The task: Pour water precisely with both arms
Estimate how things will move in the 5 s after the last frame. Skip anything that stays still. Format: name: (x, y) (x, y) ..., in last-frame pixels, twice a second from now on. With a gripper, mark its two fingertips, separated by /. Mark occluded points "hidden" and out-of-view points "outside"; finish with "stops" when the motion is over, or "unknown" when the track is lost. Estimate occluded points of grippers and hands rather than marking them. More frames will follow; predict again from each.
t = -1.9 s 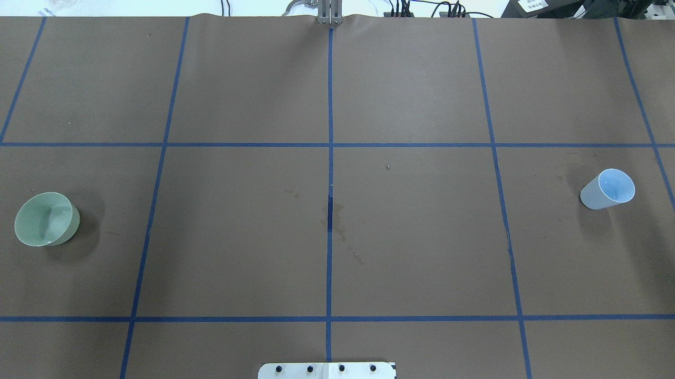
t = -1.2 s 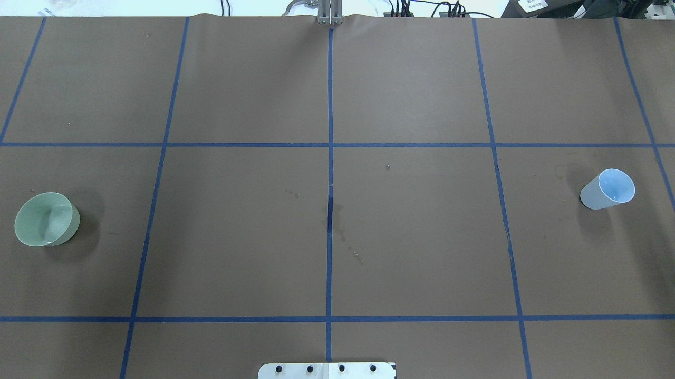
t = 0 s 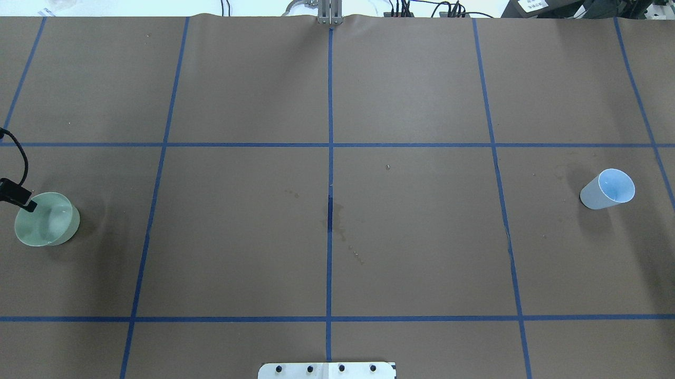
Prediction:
pale green bowl: (46, 219) (46, 219) (77, 202) (136, 180) (224, 194) (311, 208) (332, 211) stops
robot's left gripper: outside/(33, 208) (21, 212)/(45, 217) (54, 207)/(55, 207) (121, 177)/(122, 177) (259, 202)/(261, 202) (305, 215)/(306, 215) (307, 216)/(309, 216) (307, 216)/(309, 215) (295, 208)/(319, 206) (285, 200)/(320, 196) (283, 196)/(318, 192)
robot's right gripper: outside outside outside outside outside outside outside outside outside outside (654, 198)/outside

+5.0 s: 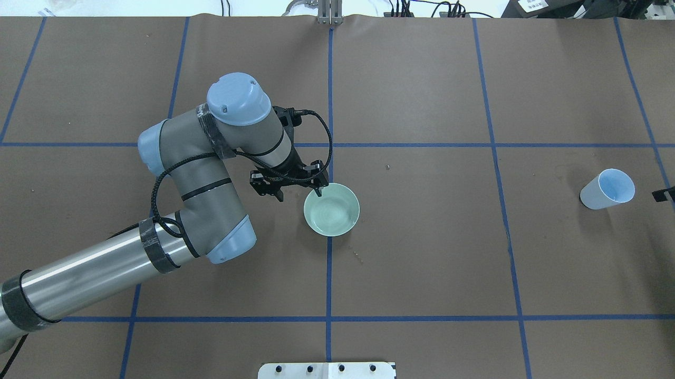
robot's left gripper: (283, 196)/(318, 192) (281, 192)/(315, 187) (278, 186)/(313, 181) (277, 184)/(312, 179) (276, 182)/(311, 176) stops
robot's right gripper: (656, 197)/outside (631, 210)/(654, 193) (638, 216)/(658, 198) (629, 217)/(649, 194) (616, 213)/(637, 188) (616, 212)/(637, 189) (608, 214)/(629, 190) (601, 211)/(623, 188) (598, 210)/(620, 187) (595, 207)/(617, 185) (593, 205)/(616, 183)

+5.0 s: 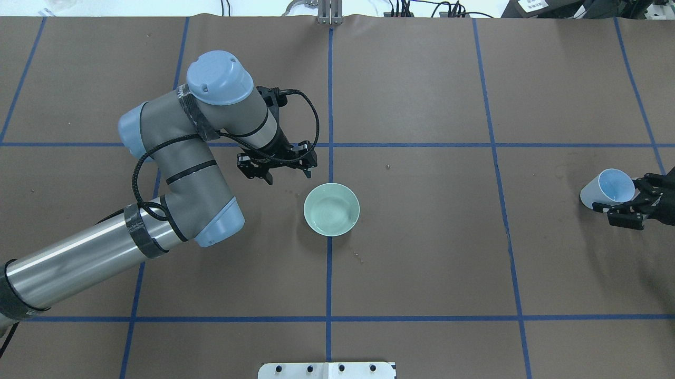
light blue cup: (607, 188) (607, 188) (606, 188) (576, 176) (540, 160) (503, 144) (451, 159) (393, 185) hidden hidden hidden
robot's left gripper: (272, 179)/(307, 174) (272, 179)/(307, 174) (272, 179)/(307, 173) (271, 176)/(307, 170) (244, 146)/(280, 138) (180, 128)/(214, 123) (139, 129)/(172, 128) (119, 128)/(152, 128) (86, 125)/(119, 128) stops
robot's right gripper: (593, 205)/(616, 183) (592, 205)/(614, 183) (591, 202)/(609, 184) (584, 195)/(599, 178) (553, 171)/(570, 154) (494, 151)/(514, 135) (420, 180)/(442, 161) (370, 214)/(393, 192) (358, 224)/(379, 201) (359, 230)/(377, 205) (369, 226)/(384, 198)

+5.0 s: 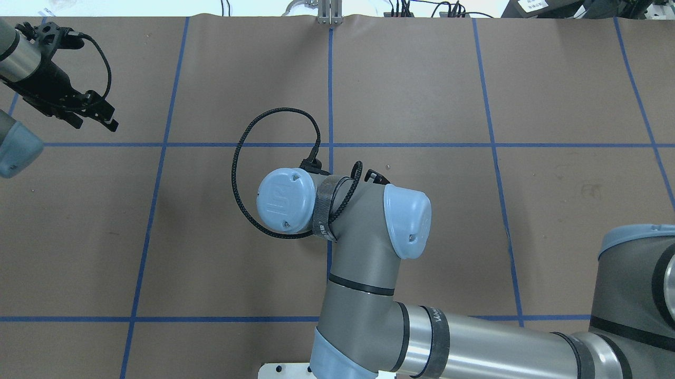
light blue cup: hidden hidden (373, 208) (372, 211) (371, 214) hidden (419, 194) (473, 189) (551, 184) (597, 189) (619, 196)
robot's right gripper: (368, 226)/(384, 199) (366, 225)/(380, 197) (366, 224)/(380, 196) (365, 228)/(376, 199) (364, 230)/(377, 202) (359, 232)/(380, 209) (383, 215)/(410, 197) (460, 203)/(486, 187) (531, 197)/(554, 184) (591, 200)/(612, 189) (605, 208)/(625, 197)

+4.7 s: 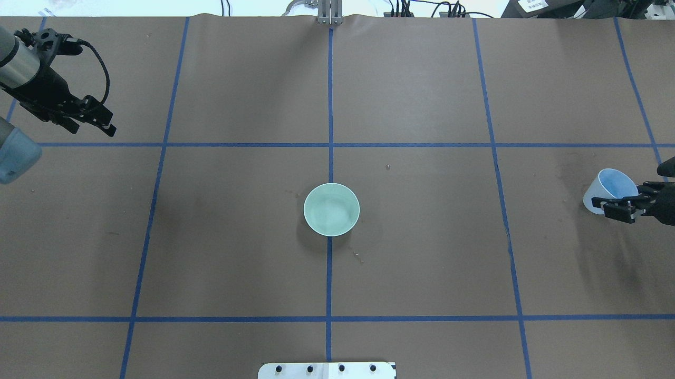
light blue cup: (611, 192) (621, 196) (614, 183) (605, 176) stops
robot's left gripper: (79, 129)/(113, 133) (78, 129)/(113, 132) (78, 128)/(113, 132) (78, 128)/(112, 132) (78, 128)/(112, 132) (78, 128)/(113, 132) (78, 128)/(112, 131) (77, 128)/(112, 131) (94, 129)/(131, 130) (186, 156)/(224, 152) (255, 203)/(295, 203)
robot's right gripper: (599, 204)/(619, 193) (605, 207)/(624, 195) (596, 190)/(616, 179) (584, 182)/(603, 171) (582, 181)/(602, 170) (582, 184)/(607, 170) (594, 191)/(621, 176) (616, 206)/(643, 189) (639, 221)/(665, 204) (673, 197)/outside outside

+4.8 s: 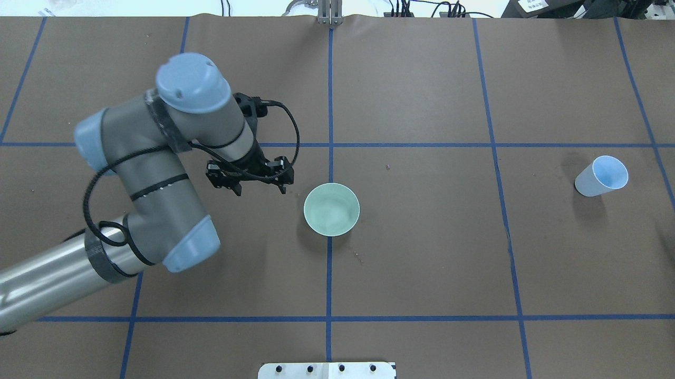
pale green bowl: (331, 210) (331, 210) (331, 210) (333, 210) (328, 192) (258, 180) (146, 178) (90, 178) (63, 180) (56, 180) (56, 180)
robot's left gripper: (239, 189)/(279, 187) (277, 212)/(316, 213) (286, 211)/(321, 212) (299, 212)/(319, 211) (308, 199)/(309, 199) (246, 176)/(247, 176) (114, 175)/(115, 175) (47, 172)/(48, 173) (34, 176)/(35, 176) (20, 167)/(38, 168) outside

